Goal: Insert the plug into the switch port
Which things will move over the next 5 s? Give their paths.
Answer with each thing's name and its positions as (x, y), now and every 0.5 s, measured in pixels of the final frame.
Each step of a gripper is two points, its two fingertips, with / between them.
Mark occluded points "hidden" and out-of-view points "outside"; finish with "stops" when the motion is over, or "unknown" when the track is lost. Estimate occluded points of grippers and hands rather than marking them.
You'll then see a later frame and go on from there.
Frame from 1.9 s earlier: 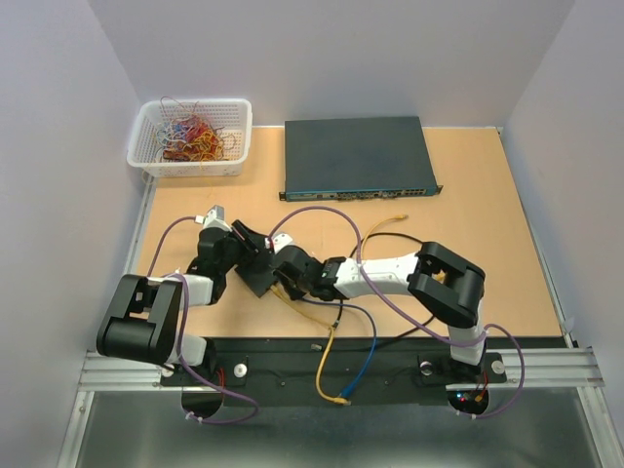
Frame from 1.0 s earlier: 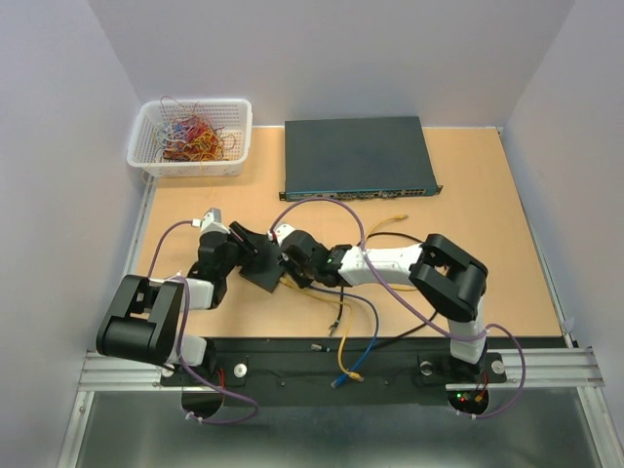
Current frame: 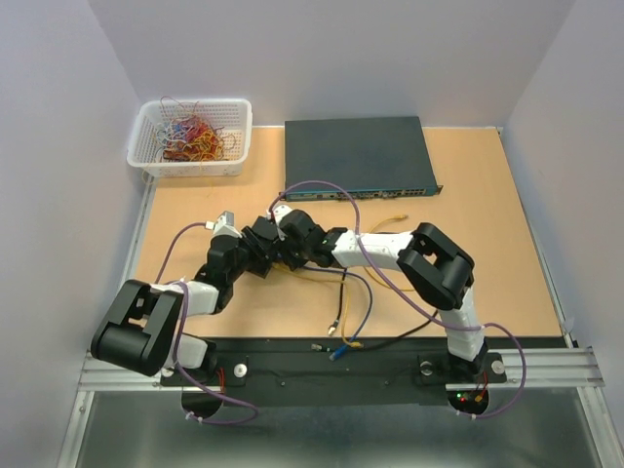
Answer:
yellow ethernet cable: (394, 259) (394, 259) (394, 259) (394, 259) (405, 261) (419, 263) (414, 245) (398, 239) (388, 242) (384, 250) (383, 251)
robot's left gripper: (271, 250)/(280, 244) (268, 246)/(278, 240) (271, 234)/(281, 230) (274, 235)/(285, 232) (275, 236)/(285, 232) (274, 237)/(285, 233) (275, 236)/(286, 233) (304, 228)/(315, 231) (339, 237)/(350, 243) (358, 232)/(363, 233) (363, 237)/(363, 237)
robot's right gripper: (282, 262)/(290, 256) (282, 262)/(301, 247) (354, 214)/(380, 215) (387, 214)/(412, 223) (385, 212)/(408, 221) (395, 215)/(397, 216) (385, 212)/(387, 212) (363, 200)/(365, 200) (349, 213)/(350, 213) (348, 215)/(350, 216) (355, 199)/(375, 201)

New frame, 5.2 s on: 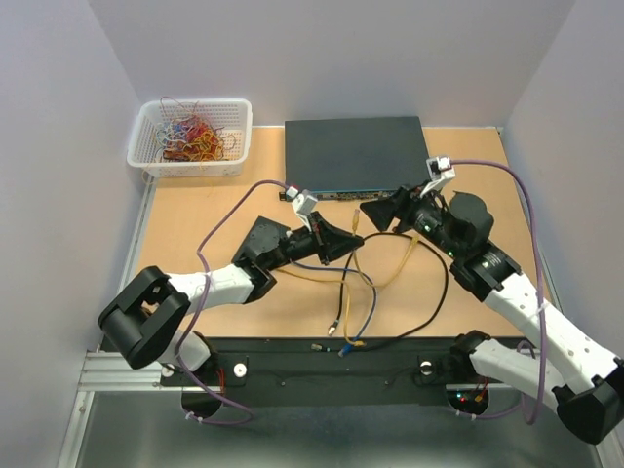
yellow ethernet cable: (382, 255) (381, 263) (376, 258) (369, 246) (368, 243) (370, 243) (371, 243) (369, 246) (361, 251) (355, 253) (354, 253)
robot's left gripper: (362, 239)/(362, 239) (359, 264)/(359, 264) (357, 229)/(357, 229) (346, 229)/(346, 229) (347, 228)/(347, 228) (350, 230)/(350, 230) (353, 230)/(355, 231) (326, 215)/(334, 222) (321, 230)/(326, 239) (324, 234)/(328, 244) (320, 228)/(325, 239)
robot's right gripper: (360, 204)/(375, 200) (353, 231)/(359, 222) (352, 219)/(359, 216) (355, 220)/(363, 215) (346, 221)/(354, 218) (342, 219)/(348, 217) (341, 220)/(342, 220) (343, 224)/(344, 224) (329, 240)/(329, 239) (325, 241)/(325, 240) (324, 240)/(324, 239)

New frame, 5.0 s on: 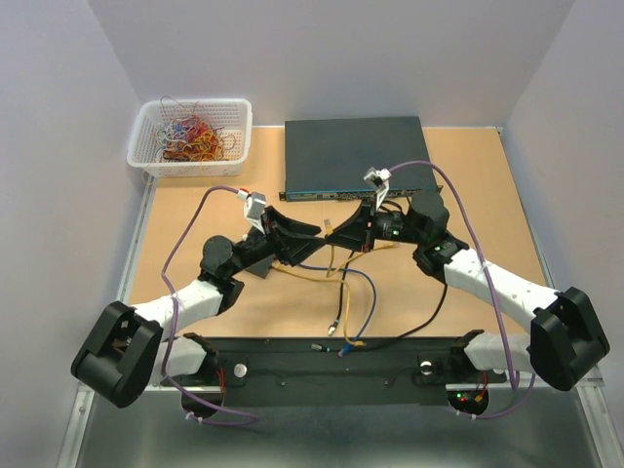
yellow ethernet cable: (354, 253) (350, 255) (349, 258) (348, 259) (347, 260) (346, 259) (344, 259) (335, 254) (329, 251) (326, 249) (323, 249)
robot's left gripper: (320, 227)/(325, 238) (323, 228)/(328, 235) (322, 211)/(325, 219) (321, 209)/(324, 218) (320, 209)/(324, 219) (320, 215)/(324, 224) (323, 218)/(324, 220) (308, 210)/(309, 210) (300, 216)/(301, 216) (297, 215)/(299, 215) (286, 215)/(301, 213)
robot's right gripper: (324, 240)/(324, 239) (321, 240)/(321, 240) (318, 242)/(318, 242) (315, 243)/(315, 243) (313, 244)/(313, 244) (312, 241)/(312, 240) (311, 240)/(311, 239) (306, 227)/(318, 217) (291, 236)/(302, 228) (292, 231)/(295, 229) (296, 229)/(297, 228)

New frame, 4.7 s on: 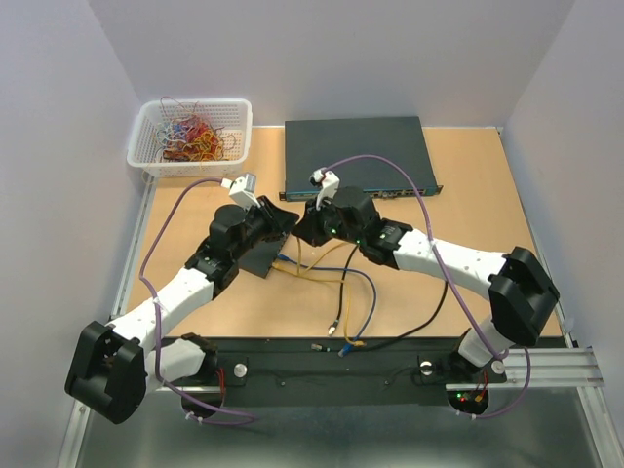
blue ethernet cable: (343, 293) (343, 293) (343, 293) (343, 293) (319, 313) (300, 330) (293, 335) (294, 336) (294, 336) (300, 335) (300, 336)
yellow ethernet cable: (329, 295) (329, 295) (329, 295) (329, 295) (319, 304) (312, 312) (308, 316) (306, 315) (306, 315) (310, 310) (309, 310)
yellow ethernet cable: (326, 249) (322, 249) (353, 232) (361, 232) (333, 263) (319, 278) (312, 287) (275, 305) (316, 332) (298, 322) (299, 329)
robot's left gripper: (295, 215)/(297, 215) (272, 215)/(290, 210) (250, 216)/(268, 208) (242, 217)/(259, 208) (235, 226)/(250, 215) (243, 228)/(256, 218) (245, 227)/(258, 218) (245, 226)/(258, 218) (241, 219)/(254, 211) (243, 220)/(256, 212) (246, 223)/(258, 216)
robot's right gripper: (292, 230)/(292, 230) (307, 224)/(308, 223) (359, 181)/(360, 181) (384, 169)/(385, 168) (319, 246)/(320, 245) (306, 250)/(307, 249) (291, 261)/(292, 260) (263, 253)/(264, 251) (304, 286)/(305, 285) (310, 265)/(311, 264) (299, 267)/(300, 266)

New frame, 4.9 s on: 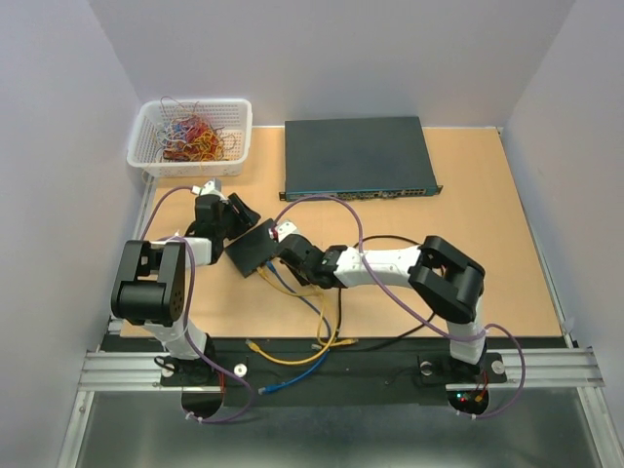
yellow ethernet cable: (310, 310) (306, 310) (304, 310) (303, 310) (298, 314) (296, 315) (295, 315) (295, 314) (294, 313) (295, 310) (295, 304)
yellow ethernet cable: (299, 330) (299, 326) (299, 325) (299, 325) (293, 328) (291, 327) (290, 327) (290, 327) (288, 325) (287, 323) (287, 316)
robot's right gripper: (303, 267)/(304, 267) (294, 260)/(295, 259) (286, 261)/(287, 261) (284, 264)/(285, 263) (280, 269)/(281, 268) (283, 263)/(284, 262) (280, 261)/(282, 260) (285, 263)/(286, 262) (280, 261)/(281, 260) (281, 258)/(282, 257) (279, 252)/(280, 251)

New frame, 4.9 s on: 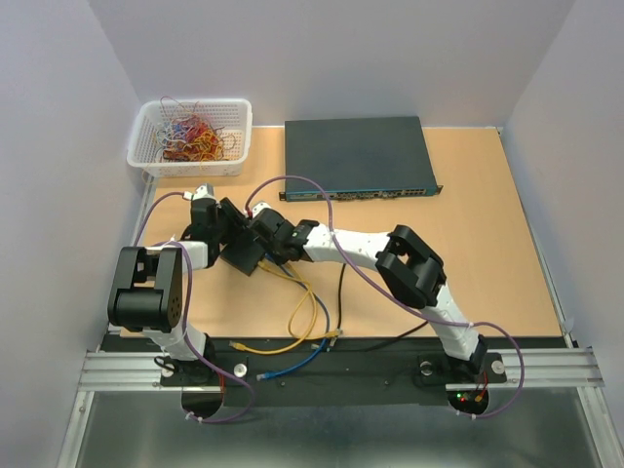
small black network switch: (248, 246) (248, 245) (248, 243) (252, 237) (261, 233) (266, 228) (265, 230) (268, 242) (270, 250) stops
blue ethernet cable: (299, 326) (299, 324) (300, 322) (303, 316) (312, 307) (314, 305) (316, 308) (318, 323) (320, 331) stops
yellow ethernet cable: (295, 304) (295, 304) (296, 302) (299, 297) (308, 291) (309, 291) (304, 294) (304, 306) (303, 313) stops
yellow ethernet cable: (287, 316) (287, 315) (287, 313) (291, 309) (299, 303) (301, 302) (298, 305) (294, 314) (292, 319) stops
robot's left gripper: (238, 228)/(250, 220) (239, 228)/(248, 222) (241, 226)/(249, 221) (246, 221)/(253, 217) (257, 216)/(265, 212) (264, 209)/(272, 207) (269, 210)/(277, 207) (272, 222)/(283, 218) (256, 228)/(268, 222) (253, 225)/(265, 219) (254, 221)/(266, 215)
robot's right gripper: (279, 252)/(280, 251) (279, 252)/(280, 251) (279, 249)/(280, 248) (280, 246)/(281, 245) (290, 239)/(291, 238) (290, 239)/(291, 238) (285, 247)/(291, 241) (292, 222)/(314, 209) (339, 268)/(358, 262) (342, 284)/(350, 282) (338, 278)/(338, 278)

